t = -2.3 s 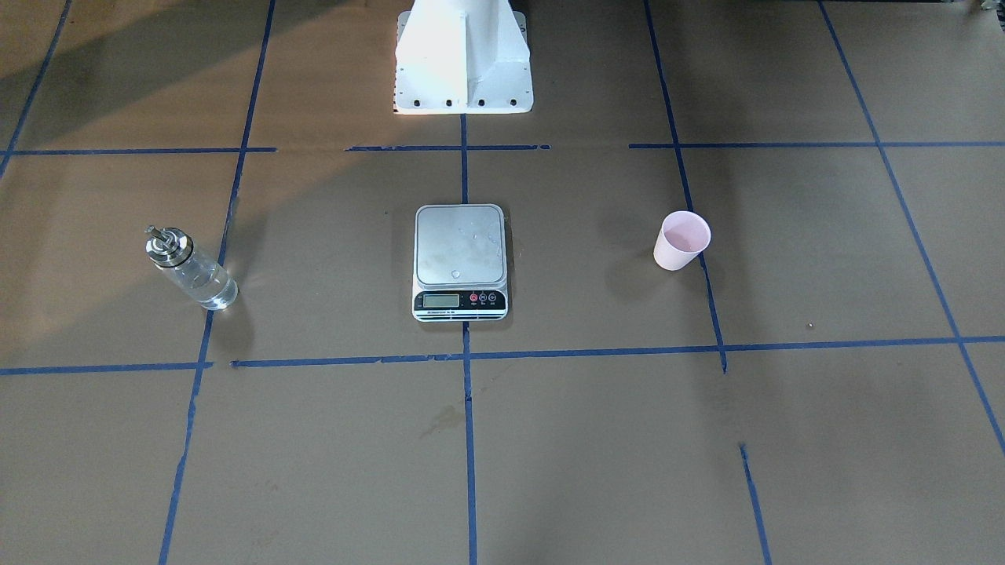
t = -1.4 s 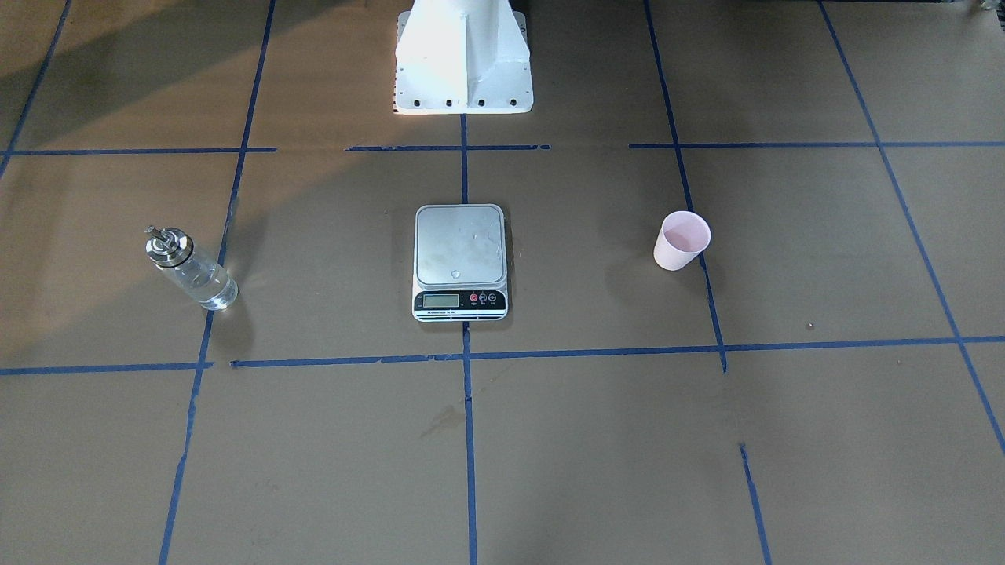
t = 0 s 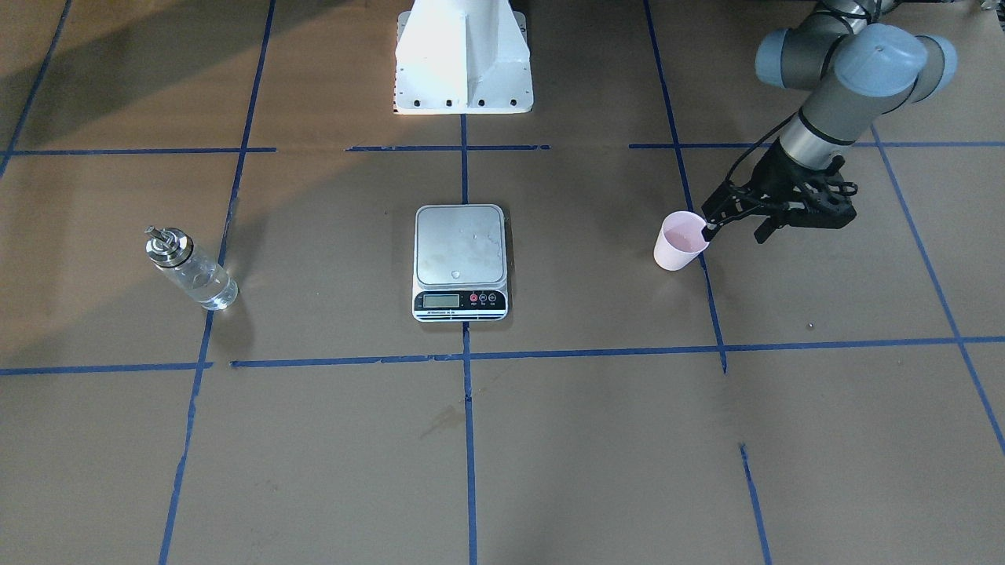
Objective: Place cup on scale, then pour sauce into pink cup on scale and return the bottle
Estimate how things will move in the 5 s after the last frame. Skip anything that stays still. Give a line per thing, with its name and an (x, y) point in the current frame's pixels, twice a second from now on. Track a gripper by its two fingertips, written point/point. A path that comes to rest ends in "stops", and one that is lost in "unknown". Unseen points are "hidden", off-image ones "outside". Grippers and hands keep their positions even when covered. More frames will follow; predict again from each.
pink cup: (681, 240) (681, 240) (675, 238) (650, 232) (626, 225) (558, 223) (469, 224) (460, 224) stops
robot's left gripper: (756, 235)/(707, 232) (717, 233)/(670, 232) (712, 236)/(676, 236) (694, 237)/(692, 237) (670, 220)/(668, 220) (563, 215)/(561, 215) (491, 214)/(489, 215) (475, 218)/(473, 218) (505, 206)/(474, 213) (583, 196)/(522, 207) (749, 221)/(677, 225)
robot's right gripper: outside outside outside outside outside outside outside outside outside outside (104, 120)/(39, 121)

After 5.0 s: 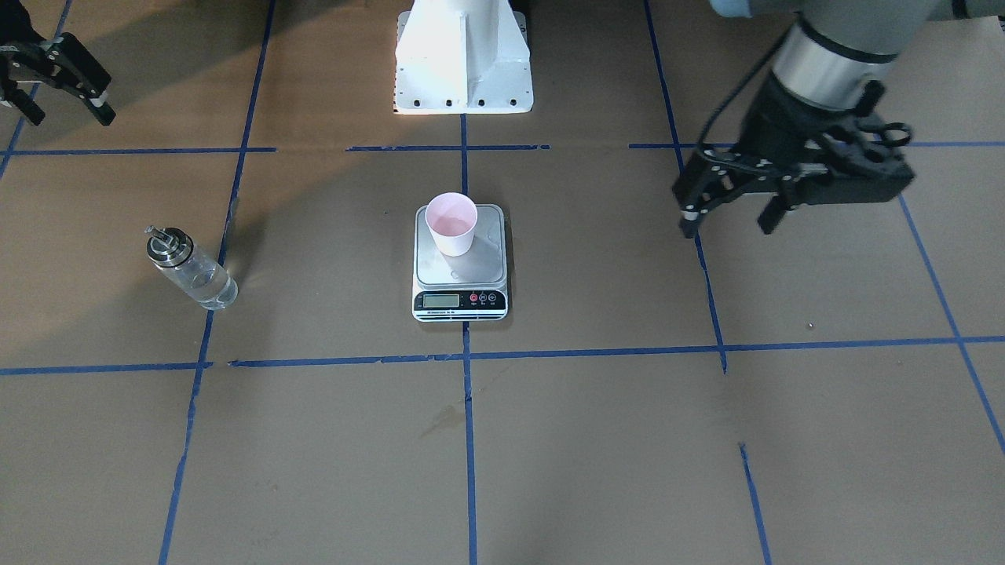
clear glass bottle with metal spout: (193, 270) (193, 270) (193, 270) (193, 270) (193, 270) (193, 270) (193, 270) (193, 270) (212, 260) (235, 247) (258, 235)
robot's left gripper: (763, 223)/(690, 226) (995, 248)/(906, 237) outside outside outside outside outside outside outside outside outside
robot's right gripper: (108, 121)/(43, 121) (178, 152)/(118, 148) (207, 198)/(146, 191) (236, 230)/(175, 223) (235, 246)/(174, 238) (234, 262)/(172, 253) (233, 280)/(170, 274) (230, 285)/(168, 279) (223, 287)/(176, 285) (251, 268)/(199, 269) (280, 256)/(233, 255)

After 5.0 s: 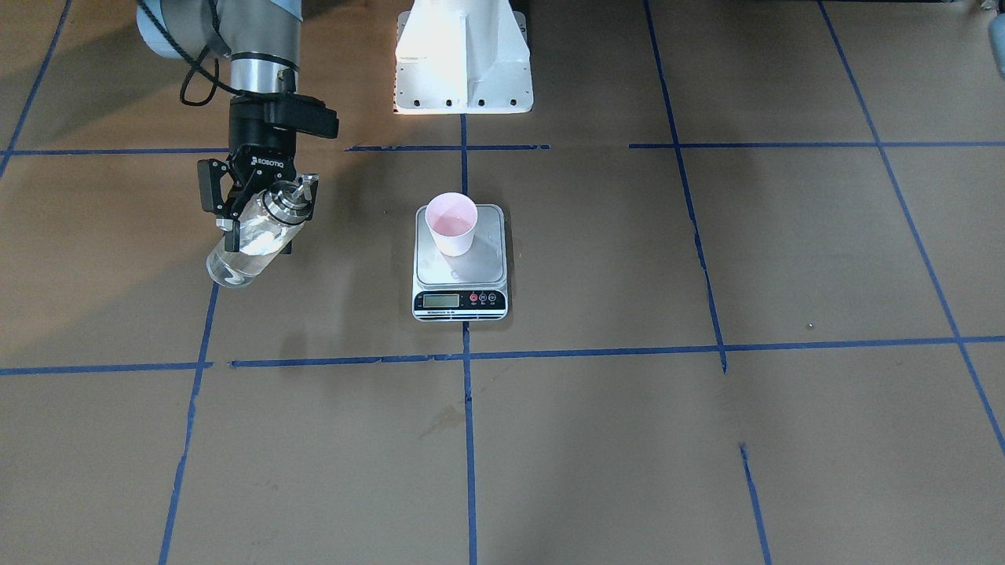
clear glass bottle with metal spout: (259, 234) (284, 228) (308, 222) (329, 216) (327, 216) (327, 216) (333, 218) (331, 219) (325, 219) (299, 226) (241, 239)
robot's right gripper: (281, 255)/(234, 254) (303, 240)/(270, 232) (325, 240)/(304, 228) (331, 238)/(325, 222) (321, 237)/(329, 221) (318, 237)/(327, 222) (333, 240)/(324, 225) (357, 237)/(336, 225) (373, 232)/(337, 228) (321, 248)/(274, 248) (266, 259)/(217, 258)

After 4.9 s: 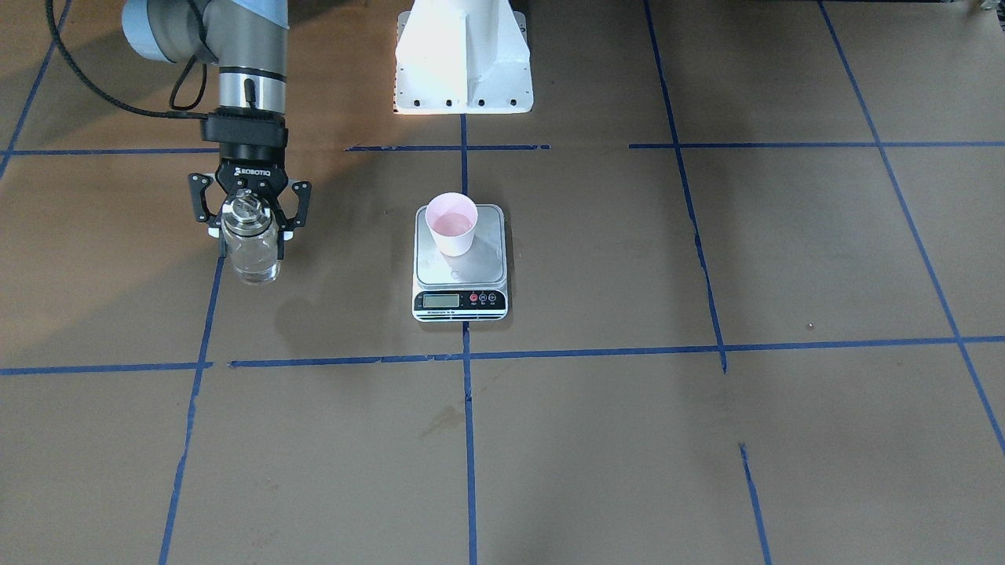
clear glass bottle with metal spout: (251, 239) (205, 242) (188, 246) (193, 252) stops
robot's right gripper: (278, 259)/(228, 258) (228, 256)/(182, 257) (204, 268)/(160, 266) (207, 273)/(165, 270) (222, 271)/(180, 270) (224, 269)/(168, 266) (241, 250)/(181, 250) (233, 208)/(172, 204) (182, 156)/(113, 154) (19, 149)/outside outside

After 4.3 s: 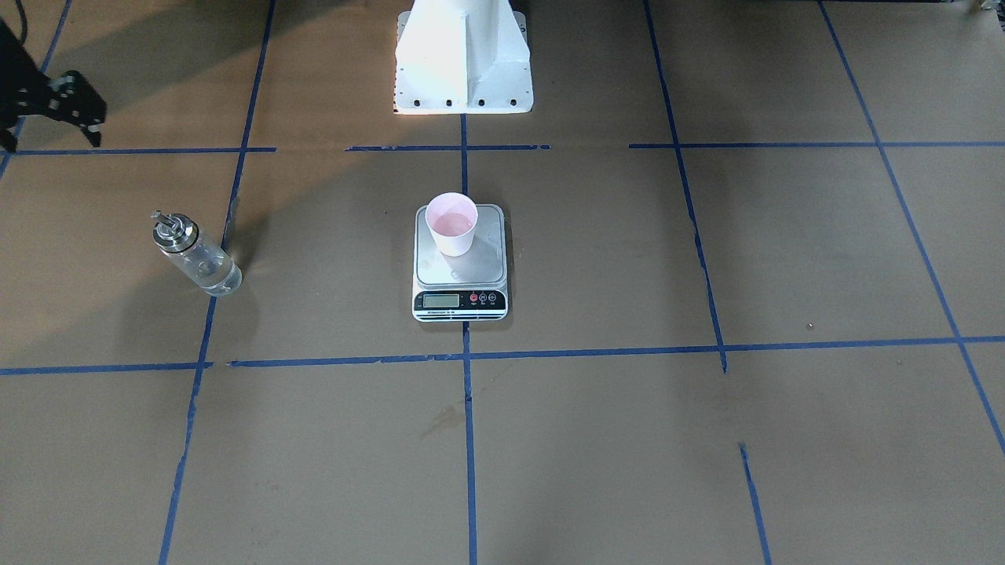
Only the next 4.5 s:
robot's right gripper: (97, 142)/(21, 148) outside outside outside outside stops

